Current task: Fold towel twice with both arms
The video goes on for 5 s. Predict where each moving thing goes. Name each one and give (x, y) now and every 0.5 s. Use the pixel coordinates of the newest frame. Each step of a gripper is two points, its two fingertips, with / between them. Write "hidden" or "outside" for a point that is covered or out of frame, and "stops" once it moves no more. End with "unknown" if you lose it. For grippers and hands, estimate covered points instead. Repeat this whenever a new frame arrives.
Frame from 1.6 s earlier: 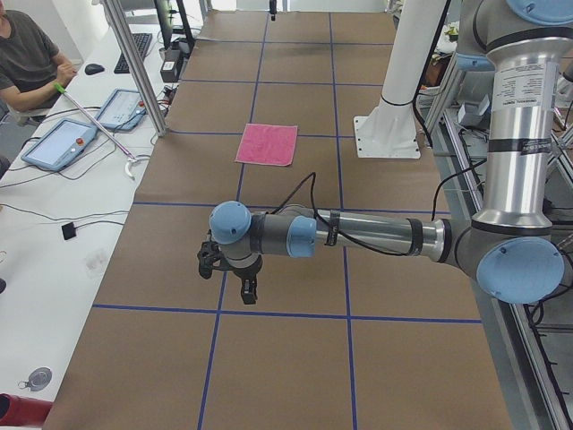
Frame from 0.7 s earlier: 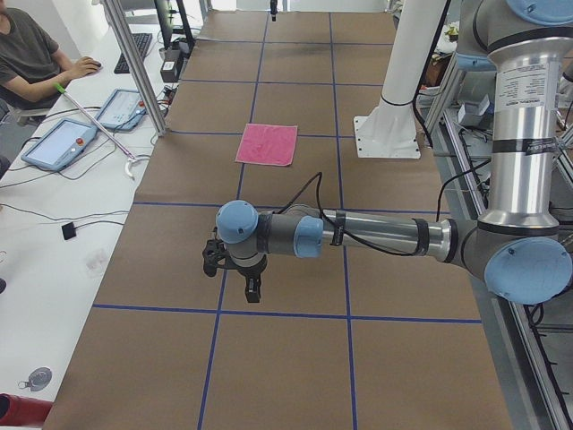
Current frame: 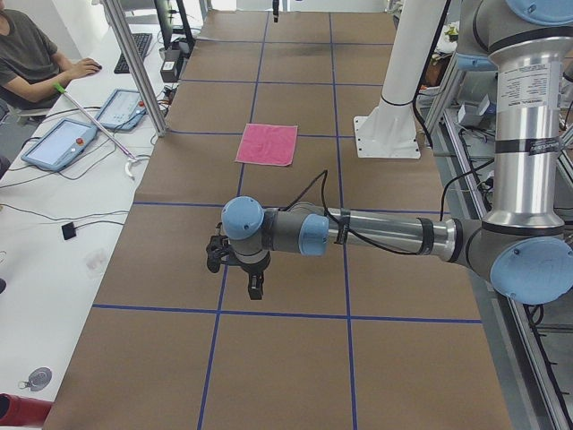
robot's left gripper: (259, 292)/(261, 262) (256, 287)/(260, 257) (253, 284)/(257, 254) (249, 279)/(253, 249) (247, 276)/(251, 246) (247, 275)/(251, 245) (247, 274)/(251, 244) (247, 274)/(251, 244) (247, 273)/(251, 243) stops
robot's right gripper: (277, 23)/(278, 17) (277, 26)/(279, 21) (274, 38)/(279, 35) (273, 72)/(283, 68) (284, 104)/(296, 100) (282, 118)/(296, 115) (285, 125)/(298, 122) (286, 127)/(298, 124) (288, 129)/(298, 126) (292, 129)/(295, 128) (294, 127)/(294, 127)

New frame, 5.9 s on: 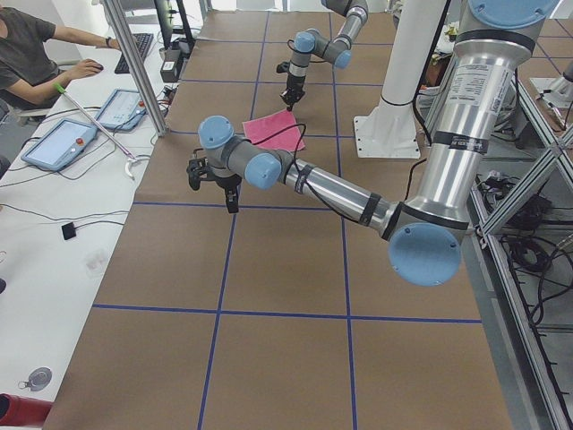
robot's left gripper: (235, 210)/(234, 186) (244, 182)/(239, 160) (256, 161)/(249, 141) (278, 146)/(267, 129) (300, 147)/(289, 131) (313, 150)/(303, 136) (314, 151)/(307, 139) (313, 151)/(306, 141) (310, 146)/(308, 143) (308, 139)/(308, 139) (300, 133)/(300, 133)
robot's right gripper: (289, 111)/(289, 111) (290, 106)/(290, 106) (302, 107)/(302, 107) (308, 109)/(308, 109) (308, 109)/(308, 109) (308, 109)/(308, 109) (309, 109)/(309, 109) (309, 109)/(309, 109) (309, 109)/(309, 109) (308, 108)/(308, 108) (303, 106)/(303, 106)

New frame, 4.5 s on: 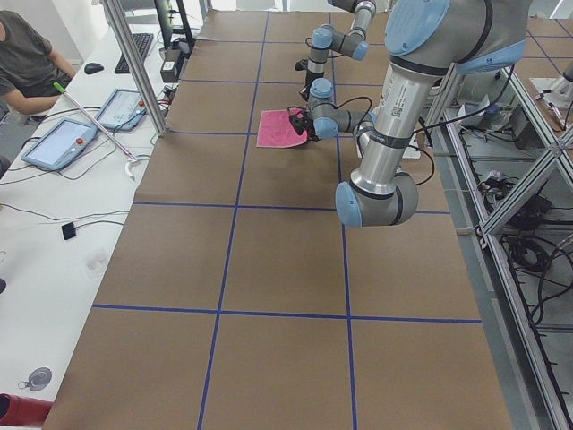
pink and grey towel: (283, 127) (279, 127) (276, 127) (274, 127) (271, 128) stops
robot's left gripper: (308, 139)/(308, 139) (300, 132)/(300, 132) (281, 129)/(281, 129) (269, 132)/(269, 132) (264, 134)/(264, 134) (264, 136)/(264, 136) (262, 136)/(262, 136) (261, 136)/(261, 136) (261, 138)/(258, 134) (262, 141)/(253, 126) (260, 139)/(249, 123)
robot's right gripper: (308, 108)/(308, 108) (303, 106)/(303, 106) (293, 107)/(293, 107) (280, 107)/(280, 107) (271, 109)/(271, 109) (268, 109)/(268, 109) (265, 108)/(265, 108) (263, 108)/(263, 108) (262, 108)/(263, 108) (255, 106)/(269, 106) (265, 102)/(282, 101)

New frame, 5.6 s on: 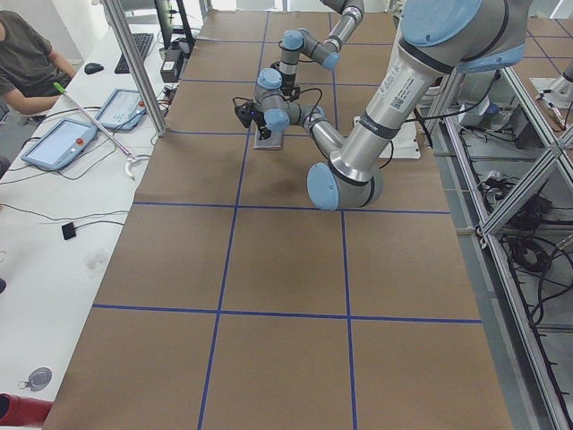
pink and grey towel: (269, 130) (269, 130) (269, 130) (271, 130) (276, 130) (280, 131) (286, 131) (293, 131) (299, 132) stops
robot's left gripper: (260, 139)/(249, 122) (260, 139)/(249, 122) (260, 138)/(249, 122) (260, 138)/(249, 122) (259, 137)/(249, 121) (260, 129)/(250, 113) (264, 124)/(253, 107) (264, 123)/(254, 105) (266, 120)/(255, 102) (266, 120)/(255, 102) (269, 125)/(258, 108)
robot's right gripper: (274, 109)/(289, 107) (273, 110)/(286, 110) (273, 111)/(285, 111) (279, 112)/(279, 112) (280, 111)/(280, 111) (293, 111)/(293, 111) (308, 115)/(309, 115) (317, 119)/(317, 119) (322, 120)/(322, 120) (325, 122)/(326, 122) (317, 119)/(329, 116)

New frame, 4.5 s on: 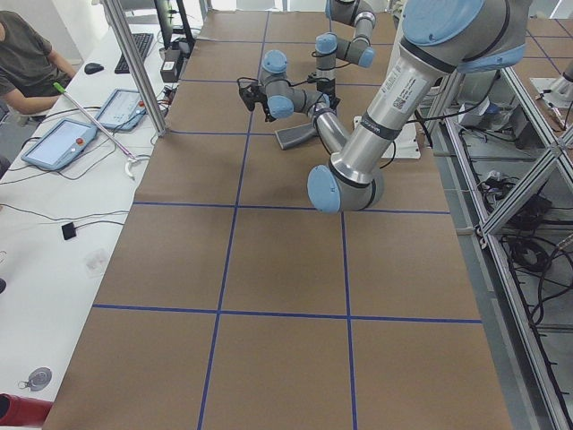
pink and grey towel: (303, 133) (303, 133) (303, 133) (303, 133) (303, 133) (303, 133) (303, 133) (303, 133) (301, 133) (296, 135) (286, 137)
robot's left gripper: (266, 120)/(255, 102) (269, 125)/(258, 108) (274, 134)/(264, 116) (282, 140)/(272, 123) (284, 145)/(275, 129) (287, 148)/(281, 138) (287, 150)/(283, 142) (286, 147)/(284, 144) (284, 143)/(284, 143) (272, 138)/(272, 138) (256, 137)/(256, 137)
robot's right gripper: (325, 122)/(326, 122) (316, 119)/(329, 116) (287, 100)/(305, 98) (266, 87)/(282, 85) (260, 85)/(276, 82) stops

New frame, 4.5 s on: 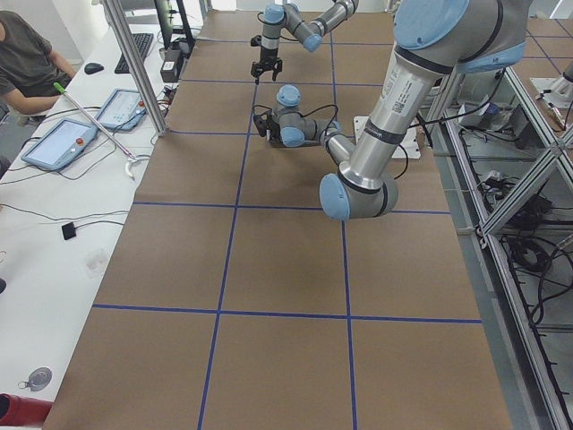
pink and grey towel: (295, 135) (286, 137) (276, 138) (274, 139) (274, 139) (274, 139) (274, 139) (274, 139) (270, 138) (265, 137) (258, 136)
robot's left gripper: (272, 138)/(272, 138) (256, 137)/(255, 137) (251, 136)/(247, 127) (270, 147)/(262, 132) (292, 148)/(285, 137) (302, 150)/(297, 141) (302, 150)/(298, 144) (300, 146)/(300, 146) (301, 137)/(301, 137) (282, 128)/(282, 128) (255, 122)/(255, 122)
robot's right gripper: (258, 84)/(273, 81) (257, 84)/(273, 81) (257, 83)/(272, 80) (258, 79)/(272, 75) (260, 76)/(273, 70) stops

